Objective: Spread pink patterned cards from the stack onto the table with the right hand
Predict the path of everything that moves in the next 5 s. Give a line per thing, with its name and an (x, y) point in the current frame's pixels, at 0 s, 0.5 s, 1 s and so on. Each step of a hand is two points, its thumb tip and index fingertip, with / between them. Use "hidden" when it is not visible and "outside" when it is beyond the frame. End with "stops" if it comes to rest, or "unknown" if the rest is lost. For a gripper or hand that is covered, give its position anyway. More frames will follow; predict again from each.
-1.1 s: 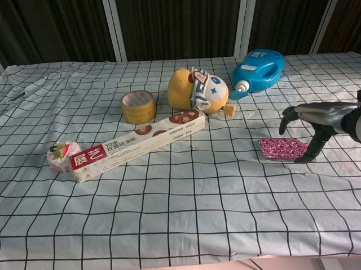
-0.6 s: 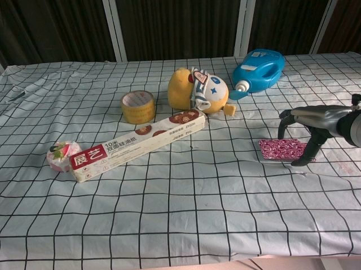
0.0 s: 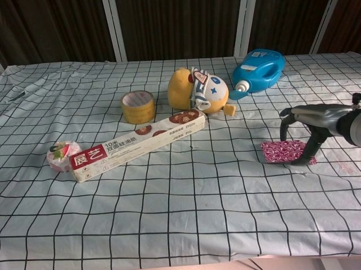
pink patterned card: (286, 151) (274, 148) (267, 179) (263, 191) stops
pink patterned card: (290, 153) (290, 153) (290, 153) (290, 153) (290, 153) (290, 153) (290, 153) (290, 153) (289, 153) (288, 152) (299, 160)
right robot hand: (291, 163)/(283, 141) (283, 163)/(271, 137) (283, 185)/(263, 152) (287, 183)/(260, 143) (306, 159)/(288, 130) (305, 165)/(289, 139) (305, 165)/(291, 140) (304, 165)/(291, 142) (302, 165)/(290, 144) (301, 164)/(290, 142) (314, 172)/(299, 147)

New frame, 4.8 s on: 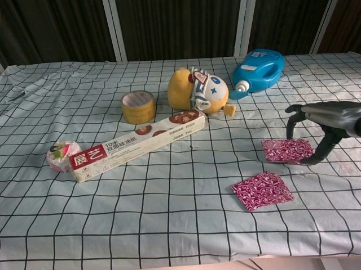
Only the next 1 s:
pink patterned card: (288, 150) (316, 174) (328, 186)
right robot hand: (301, 161)/(289, 139) (333, 187)/(313, 159) (349, 200)/(318, 163)

